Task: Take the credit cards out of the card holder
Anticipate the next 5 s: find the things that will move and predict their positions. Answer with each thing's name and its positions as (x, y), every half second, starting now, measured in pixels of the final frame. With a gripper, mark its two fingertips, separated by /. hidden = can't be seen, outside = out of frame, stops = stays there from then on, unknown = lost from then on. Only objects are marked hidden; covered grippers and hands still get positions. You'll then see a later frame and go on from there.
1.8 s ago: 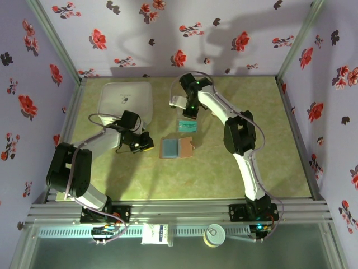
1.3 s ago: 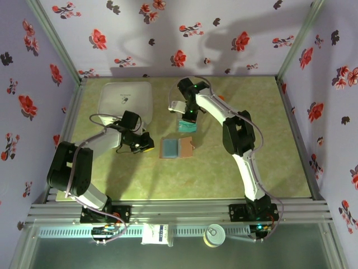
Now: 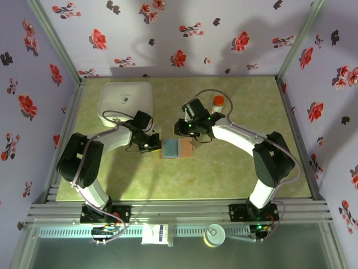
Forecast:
robot's left gripper: (161, 147)/(161, 147) (163, 147)/(163, 147) (162, 148)/(162, 148) (162, 148)/(162, 148) (161, 147)/(161, 147) (161, 145)/(161, 145) (161, 147)/(161, 147) (160, 148)/(160, 148) (160, 148)/(160, 148) (163, 141)/(166, 140) (167, 146)/(172, 144)
robot's right gripper: (175, 131)/(178, 131) (167, 141)/(172, 142) (165, 147)/(171, 149) (169, 148)/(174, 149) (174, 149)/(178, 151) (176, 150)/(177, 150) (171, 145)/(174, 146) (170, 148)/(172, 149) (173, 148)/(176, 149) stops

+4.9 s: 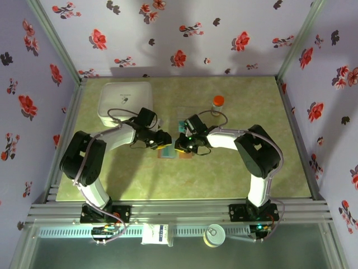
robot's left gripper: (167, 145)/(172, 142) (171, 145)/(174, 143) (176, 144)/(182, 141) (177, 143)/(185, 140) (185, 144)/(193, 141) (186, 142)/(194, 139) (171, 133)/(176, 131) (166, 141)/(166, 141) (164, 146)/(164, 146) stops
robot's right gripper: (174, 148)/(176, 149) (175, 145)/(178, 146) (183, 140)/(187, 141) (189, 143)/(193, 144) (191, 143)/(196, 145) (190, 141)/(194, 143) (180, 142)/(185, 143) (171, 143)/(175, 145) (170, 146)/(173, 147) (170, 146)/(174, 148) (172, 143)/(176, 144)

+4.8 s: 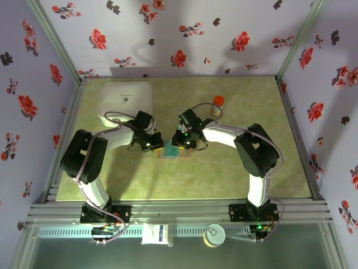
teal credit card: (172, 147) (172, 147) (173, 147) (173, 147) (174, 147) (175, 147) (177, 146) (178, 146) stops
robot's right gripper: (172, 145)/(176, 146) (172, 143)/(176, 144) (173, 147)/(177, 148) (173, 146)/(177, 148) (173, 146)/(176, 147) (174, 146)/(175, 146) (178, 145)/(179, 145) (181, 144)/(182, 144) (182, 143)/(182, 143) (178, 143)/(180, 143) (178, 143)/(179, 144)

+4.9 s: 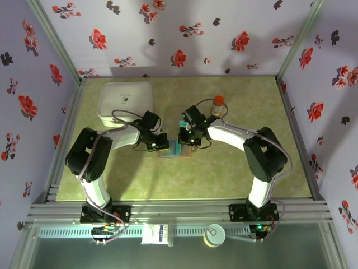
teal credit card: (178, 145) (180, 138) (181, 131) (184, 125) (187, 124) (188, 124) (187, 125) (187, 126) (187, 126) hidden hidden
robot's left gripper: (169, 147)/(169, 147) (169, 147)/(169, 147) (168, 145)/(169, 144) (157, 138)/(158, 137) (149, 145)/(150, 144) (148, 146)/(149, 146) (149, 147)/(150, 146) (157, 145)/(157, 145) (161, 148)/(161, 148) stops
robot's right gripper: (178, 143)/(180, 143) (179, 144)/(179, 144) (181, 131)/(181, 131) (185, 125)/(185, 125) (184, 117)/(184, 117) (187, 123)/(187, 122) (187, 122)/(188, 120) (181, 127)/(184, 126) (172, 139)/(177, 140) (167, 144)/(171, 145) (167, 146)/(171, 147)

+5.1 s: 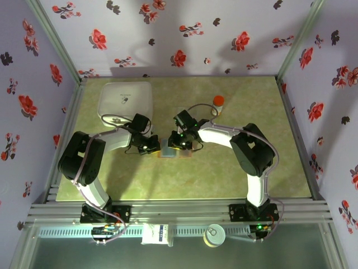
robot's left gripper: (160, 149)/(160, 149) (160, 149)/(160, 149) (160, 149)/(160, 149) (160, 149)/(160, 149) (160, 150)/(160, 150) (160, 144)/(163, 143) (166, 146)/(170, 144) (171, 142)/(174, 141) (182, 139)/(187, 138) (184, 142)/(191, 140) (181, 146)/(188, 144)
robot's right gripper: (168, 147)/(172, 148) (171, 148)/(174, 149) (167, 146)/(170, 146) (170, 148)/(172, 149) (174, 149)/(176, 149) (174, 148)/(176, 149) (174, 149)/(176, 149) (175, 145)/(178, 146) (193, 135)/(197, 136) (195, 139)/(200, 140) (193, 142)/(198, 143)

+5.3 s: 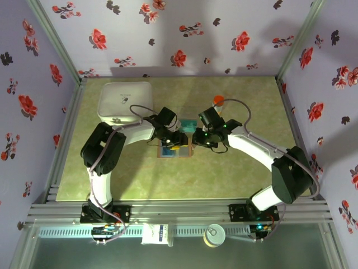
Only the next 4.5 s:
robot's left gripper: (181, 146)/(188, 144) (169, 138)/(174, 136) (163, 143)/(163, 143) (163, 146)/(163, 146) (163, 146)/(163, 146) (163, 145)/(163, 145) (163, 146)/(163, 146) (163, 144)/(163, 144) (167, 146)/(167, 146) (167, 146)/(167, 146)
robot's right gripper: (193, 141)/(198, 143) (182, 140)/(186, 141) (171, 143)/(174, 144) (168, 144)/(172, 145) (168, 145)/(172, 146) (169, 145)/(173, 146) (172, 145)/(176, 146) stops

